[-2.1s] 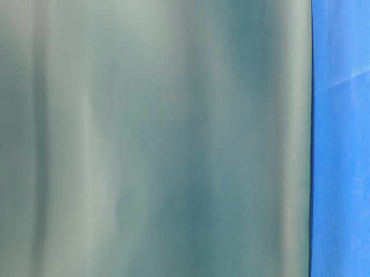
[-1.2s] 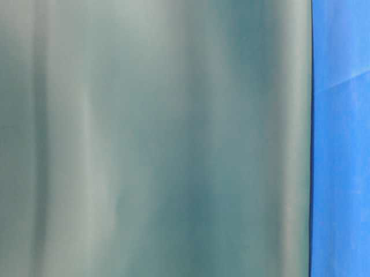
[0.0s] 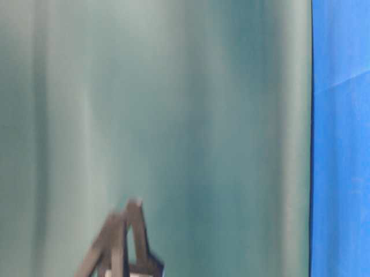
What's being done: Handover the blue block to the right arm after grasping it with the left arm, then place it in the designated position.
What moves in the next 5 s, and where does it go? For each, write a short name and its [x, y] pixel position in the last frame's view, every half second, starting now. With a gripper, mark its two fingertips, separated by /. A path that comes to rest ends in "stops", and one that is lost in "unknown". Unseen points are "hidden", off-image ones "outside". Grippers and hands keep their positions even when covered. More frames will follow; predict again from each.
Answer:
left gripper: [117, 212]/[135, 200] [120, 75]/[135, 86] [146, 61]/[159, 76] [228, 76]/[227, 88] [235, 86]/[232, 97] [236, 87]/[232, 97] [236, 87]/[232, 97] [274, 90]/[267, 100] outside outside outside

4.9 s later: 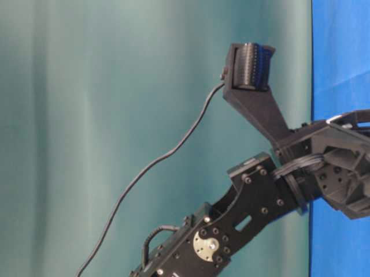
blue block: hidden hidden [368, 112] [249, 118] [202, 117] [202, 117] [201, 117] [202, 117] [191, 122] [152, 145] [107, 173]
left gripper: outside outside outside [281, 115]/[272, 120] [232, 113]/[226, 119] [232, 113]/[226, 119] [231, 113]/[225, 119] [231, 113]/[225, 119] [219, 116]/[215, 122] [173, 131]/[177, 135] [118, 154]/[131, 152]

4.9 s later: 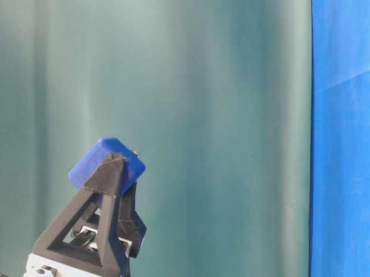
right gripper: outside outside outside outside outside outside outside outside [70, 68]/[143, 54] [73, 135]/[146, 120] [78, 186]/[152, 171]

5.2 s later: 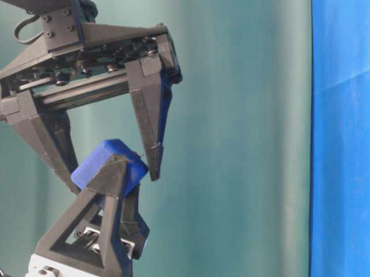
blue block: [109, 174] [111, 174] [113, 174] [113, 168] [105, 132] [98, 61] [100, 48] [100, 49] [103, 51] stops
left gripper: [120, 155]/[134, 153] [123, 155]/[135, 154] [120, 155]/[135, 153] [114, 156]/[133, 152] [114, 156]/[133, 152] [114, 156]/[133, 152] [114, 156]/[133, 152] [114, 156]/[133, 152] [113, 156]/[133, 152] stops
right gripper: [79, 194]/[154, 179] [87, 193]/[154, 179] [90, 193]/[156, 179] [91, 187]/[156, 172] [86, 155]/[149, 138] [84, 92]/[142, 71] [86, 81]/[143, 59] [89, 79]/[144, 57] [93, 60]/[137, 51] [107, 54]/[131, 49] [105, 53]/[129, 49]

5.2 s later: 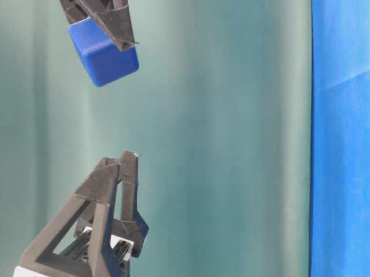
blue block: [104, 51] [104, 51] [115, 47] [130, 41] [157, 27] [160, 28] [192, 42] [294, 98] hidden hidden hidden
right gripper: [105, 53]/[128, 48] [105, 53]/[128, 48] [115, 49]/[140, 43] [129, 44]/[156, 35] [153, 31]/[184, 17] [156, 32]/[188, 18] [185, 45]/[222, 30] [286, 97]/[332, 86] [353, 129]/[369, 121] [369, 137]/[369, 129] [369, 137]/[369, 129]

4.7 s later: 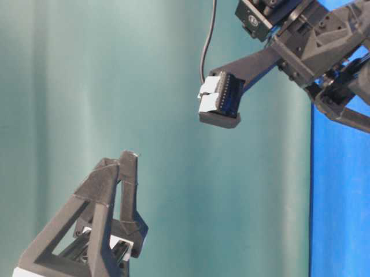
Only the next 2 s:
right gripper: [369, 137]/[369, 129] [369, 137]/[369, 128] [369, 137]/[369, 126] [259, 97]/[256, 78] [152, 57]/[146, 32]

